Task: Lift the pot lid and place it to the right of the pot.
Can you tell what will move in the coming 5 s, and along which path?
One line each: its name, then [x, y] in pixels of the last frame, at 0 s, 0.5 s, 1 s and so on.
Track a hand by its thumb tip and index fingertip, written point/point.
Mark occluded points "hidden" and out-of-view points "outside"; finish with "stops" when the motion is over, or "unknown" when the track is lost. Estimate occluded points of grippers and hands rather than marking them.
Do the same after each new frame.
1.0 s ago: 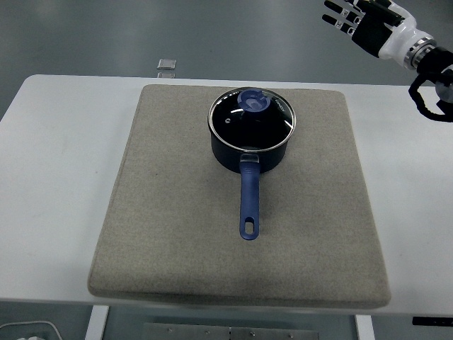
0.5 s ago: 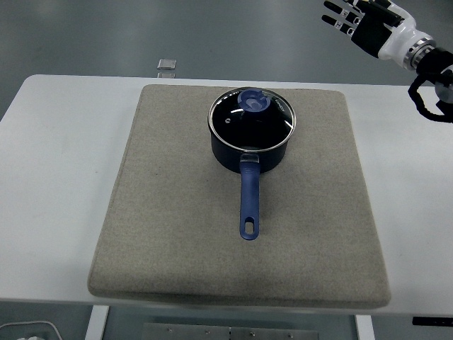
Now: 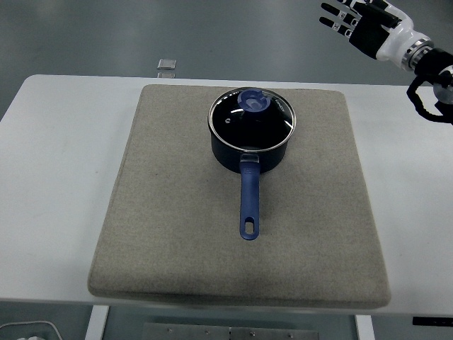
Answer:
glass lid with blue knob: [252, 119] [252, 119] [252, 119] [252, 119] [252, 119] [252, 119] [252, 119] [252, 119] [252, 119] [253, 119] [265, 109]
black and white robot hand: [355, 6]/[336, 0] [342, 7]/[323, 0] [326, 9]/[302, 0] [255, 61]/[247, 19] [257, 93]/[233, 52] [264, 111]/[227, 81] [270, 113]/[232, 84] [267, 118]/[231, 90] [267, 118]/[237, 94] [267, 115]/[239, 94] [278, 104]/[250, 83]

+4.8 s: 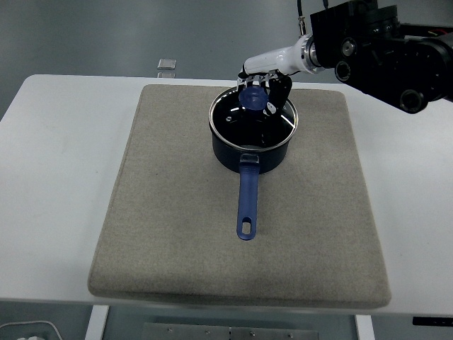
glass lid with blue knob: [253, 118] [283, 96] [319, 114] [345, 130] [335, 140] [329, 145] stops
black and white robot hand: [268, 113]/[239, 91] [294, 91]/[269, 70] [330, 110]/[308, 90] [355, 127]/[335, 108] [345, 138]/[325, 118] [339, 138]/[315, 110] [313, 107]/[290, 69] [295, 69]/[283, 30] [318, 40]/[303, 10] [340, 40]/[326, 14] [344, 41]/[332, 15]

